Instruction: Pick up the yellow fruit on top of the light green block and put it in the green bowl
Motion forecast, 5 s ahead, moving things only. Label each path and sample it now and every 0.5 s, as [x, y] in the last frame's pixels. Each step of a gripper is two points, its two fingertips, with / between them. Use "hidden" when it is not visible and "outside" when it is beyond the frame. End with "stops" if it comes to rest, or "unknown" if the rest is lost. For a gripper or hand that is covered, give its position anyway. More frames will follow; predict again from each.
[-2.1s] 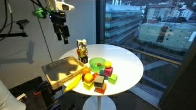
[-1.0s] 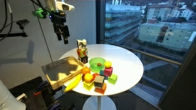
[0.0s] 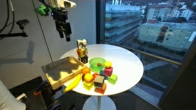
yellow lemon: [89, 78] [89, 78] [89, 78] [89, 78] [89, 78] [89, 78] [89, 78] [89, 78] [88, 78] [88, 78] [88, 73]
gripper: [68, 42]/[62, 39] [73, 41]/[67, 38] [77, 48]/[71, 44] [85, 54]/[78, 51] [86, 56]/[78, 52] [86, 59]/[79, 55] [90, 69]/[83, 63] [93, 74]/[86, 69] [93, 78]/[86, 72] [91, 80]/[87, 75] [92, 78]/[87, 73]

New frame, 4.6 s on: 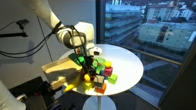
yellow lemon: [88, 78] [89, 72] [89, 66] [92, 59] [94, 58] [95, 61] [96, 64] [95, 66] stops
gripper: [91, 80]/[87, 75] [92, 76]/[87, 72] [93, 68]/[88, 64] [95, 60]/[90, 58] [97, 59]/[93, 57] [98, 61]/[94, 59] [99, 65]/[95, 63] [99, 67]/[93, 64] [96, 67]/[91, 63] [96, 62]/[90, 59] [91, 60]/[85, 57]

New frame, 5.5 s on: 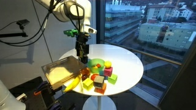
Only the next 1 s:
gripper: [84, 60]/[78, 56] [78, 59]/[72, 55] [74, 54]/[68, 51]

